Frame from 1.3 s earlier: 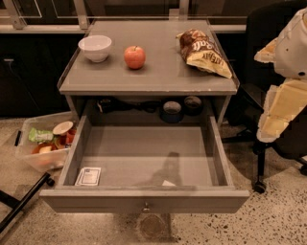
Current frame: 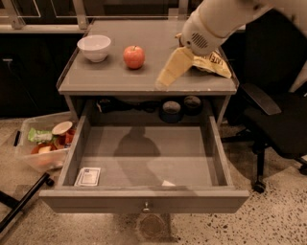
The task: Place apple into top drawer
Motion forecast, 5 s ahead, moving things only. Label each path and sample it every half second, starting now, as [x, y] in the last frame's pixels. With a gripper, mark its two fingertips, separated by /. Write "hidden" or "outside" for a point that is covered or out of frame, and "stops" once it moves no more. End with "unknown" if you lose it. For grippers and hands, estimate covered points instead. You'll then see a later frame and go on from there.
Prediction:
red apple: [134, 57] [134, 57] [134, 57] [134, 57] [134, 57] [134, 57] [134, 57] [131, 57] [133, 57] [144, 65] [156, 74]
robot gripper with yellow fingers: [160, 87]/[179, 37] [155, 83]/[176, 38] [150, 79]/[174, 39] [141, 73]/[166, 40] [125, 65]/[146, 40] [118, 63]/[139, 41] [110, 64]/[133, 44] [115, 61]/[131, 48] [119, 59]/[133, 49] [130, 67]/[143, 57] [141, 76]/[153, 65]

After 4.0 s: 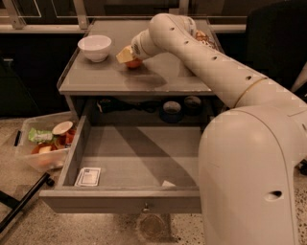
red apple: [133, 57] [144, 65] [156, 74] [166, 91] [172, 124] [173, 130] [173, 132] [165, 133] [159, 134] [143, 144] [135, 150]
robot gripper with yellow fingers: [119, 59]/[133, 49] [130, 67]/[143, 57] [141, 76]/[153, 65] [150, 93]/[162, 82] [157, 128]/[167, 116] [159, 134]/[169, 122] [159, 136]/[169, 124] [152, 138]/[162, 124] [146, 140]/[157, 123] [133, 154]/[139, 133] [127, 163]/[130, 139]

